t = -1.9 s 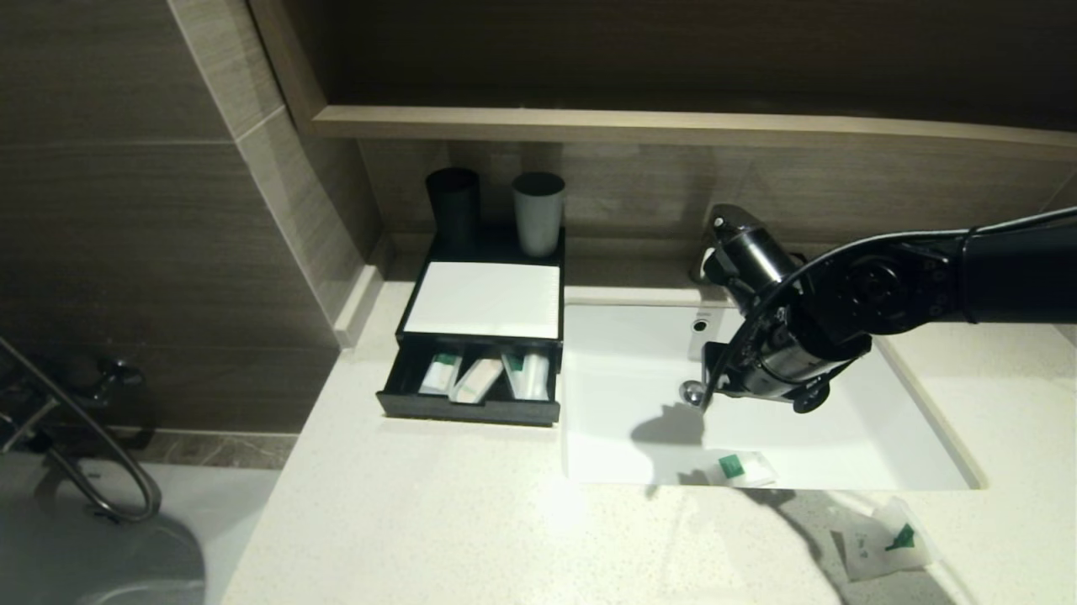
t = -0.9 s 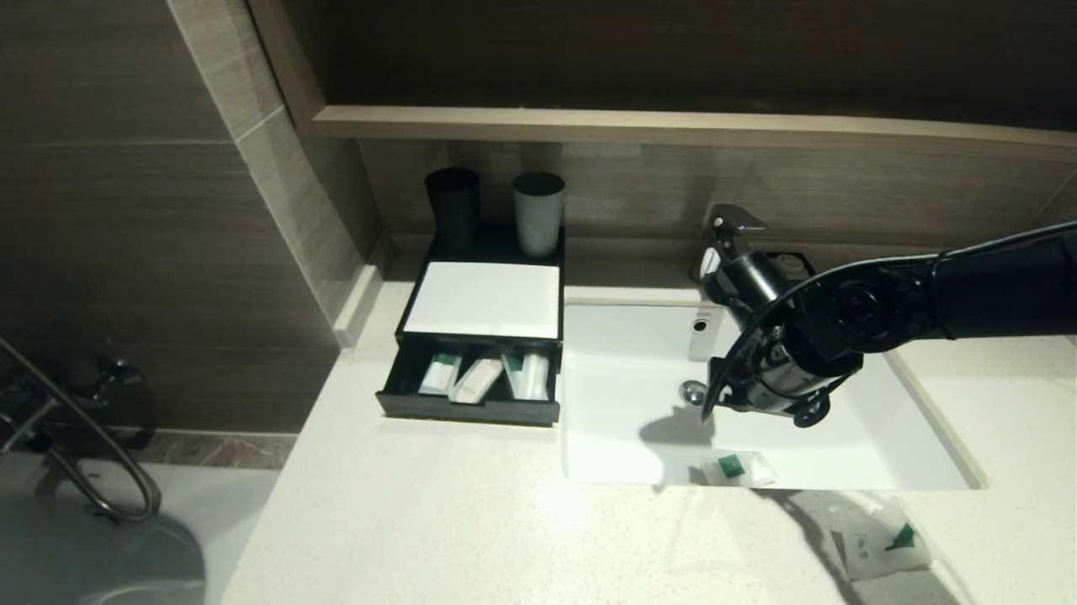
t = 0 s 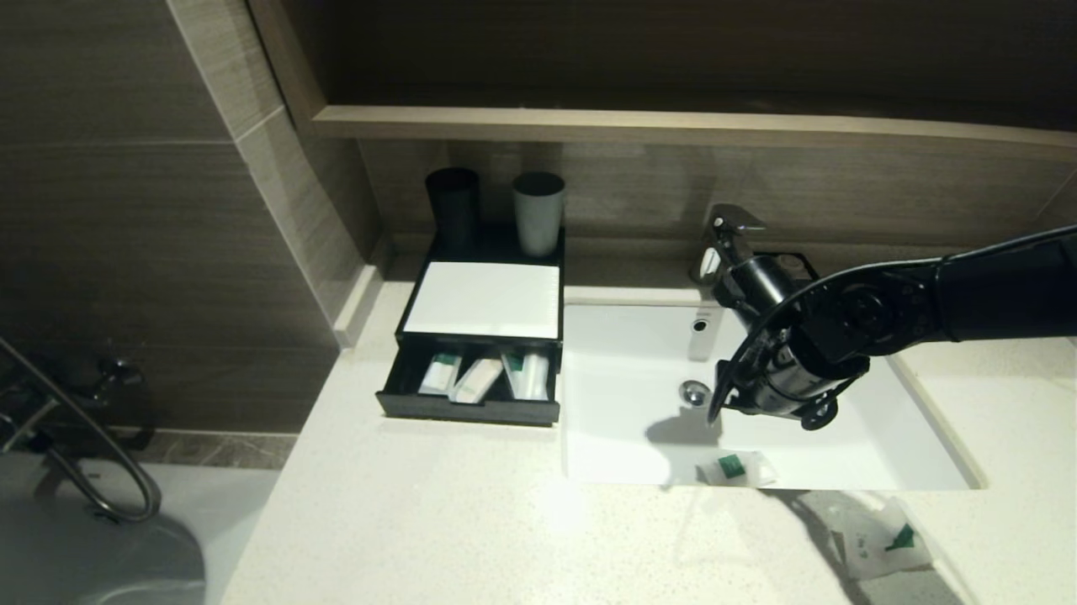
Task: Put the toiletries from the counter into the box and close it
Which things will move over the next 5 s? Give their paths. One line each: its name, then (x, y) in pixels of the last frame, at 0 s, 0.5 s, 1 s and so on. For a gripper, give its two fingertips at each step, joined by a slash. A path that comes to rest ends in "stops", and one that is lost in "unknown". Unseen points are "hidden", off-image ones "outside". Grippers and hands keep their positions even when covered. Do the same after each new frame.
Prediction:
robot's right gripper: (753, 408)/(756, 409) (760, 404)/(763, 405) (743, 406)/(774, 410) (723, 410)/(788, 416) (716, 412)/(793, 419) (710, 416)/(791, 422) (705, 419)/(787, 425) (703, 423)/(784, 428) (698, 424)/(778, 430) (693, 424)/(772, 430) (690, 428)/(769, 435)

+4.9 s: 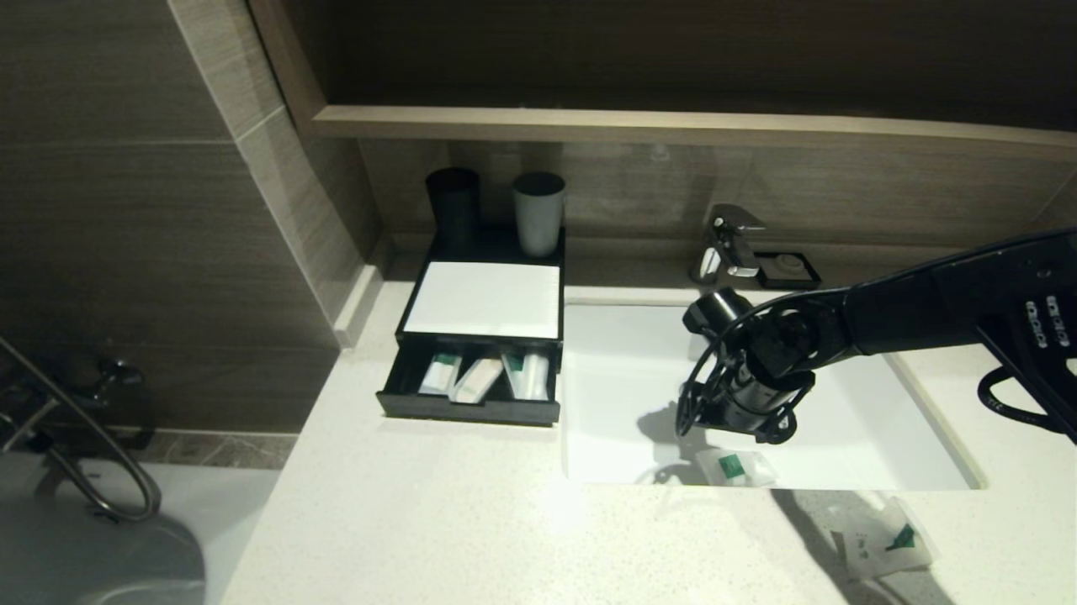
robot's right gripper: (690, 428)/(769, 434) (690, 431)/(769, 438) (691, 432)/(769, 438) (691, 432)/(768, 438) (693, 432)/(770, 438) (697, 431)/(773, 438) (704, 432)/(780, 437) (705, 430)/(780, 435) (711, 431)/(785, 436) (711, 436)/(785, 441) (709, 440)/(782, 445)

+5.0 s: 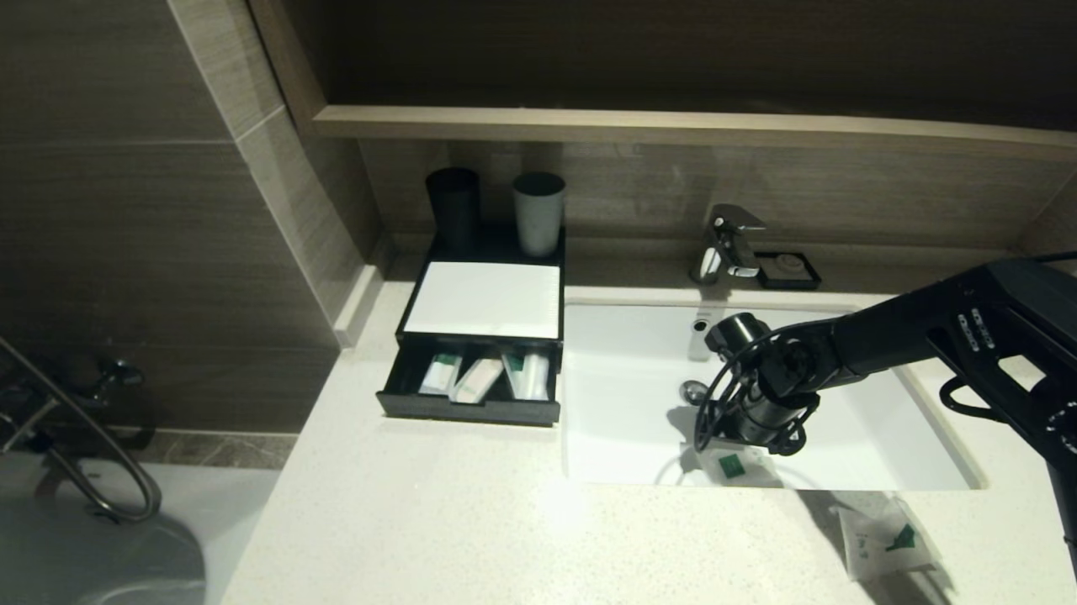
robot's right gripper: (709, 440)/(782, 445) (708, 444)/(781, 449) (710, 447)/(782, 452) (710, 449)/(782, 454) (708, 451)/(779, 457) (708, 454)/(779, 460) (713, 457)/(784, 463) (712, 461)/(783, 468) (713, 465)/(784, 472) (711, 469)/(782, 477) (711, 473)/(782, 481)

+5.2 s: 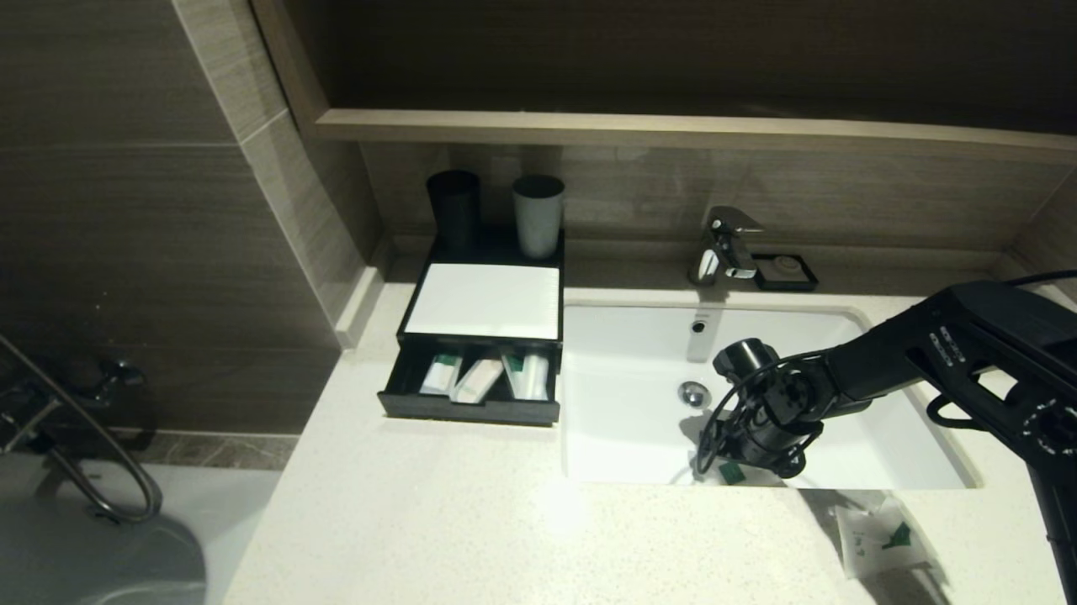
robot's right gripper: (711, 474)/(782, 483) (711, 478)/(781, 487) (711, 483)/(781, 492) (712, 480)/(782, 488) (705, 448)/(776, 457) (701, 417)/(772, 426) (698, 426)/(768, 436) (698, 431)/(768, 441) (700, 444)/(770, 454) (704, 457)/(775, 467) (708, 472)/(781, 483)

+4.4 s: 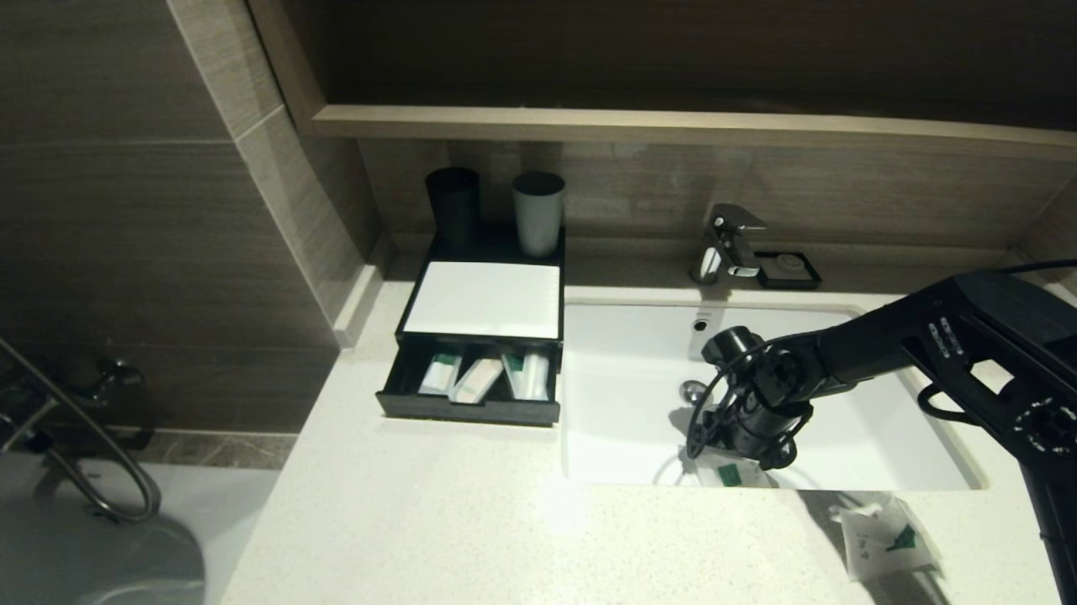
white and green toiletry packet: (734, 476) (734, 477) (734, 478) (734, 477) (734, 467) (733, 456) (730, 440) (723, 411) (708, 376) (683, 353) (637, 355)
robot's right gripper: (703, 454)/(774, 464) (707, 470)/(780, 480) (710, 475)/(783, 486) (727, 470)/(764, 476) (740, 457)/(743, 458) (740, 453)/(743, 453) (734, 430)/(737, 430) (727, 399)/(730, 400) (711, 359)/(714, 360) (678, 331)/(681, 332) (622, 309)/(625, 310)

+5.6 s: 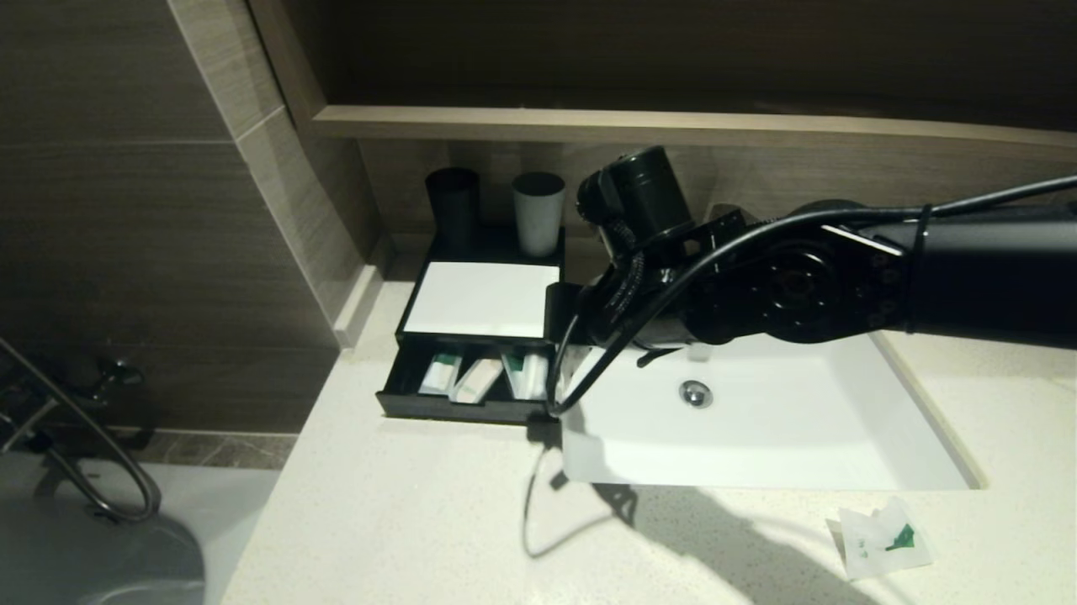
white and green toiletry packet: (582, 358) (550, 362) (519, 366) (492, 368) (474, 372) (467, 375) stops
robot's right gripper: (565, 332)/(569, 332) (541, 338)/(544, 338) (526, 340)/(529, 340) (497, 331)/(501, 330) (474, 335)/(478, 335) (466, 341)/(469, 340) (459, 339)/(462, 338) (450, 342)/(466, 339) (429, 348)/(485, 336) (424, 337)/(497, 323) (450, 356)/(460, 354)

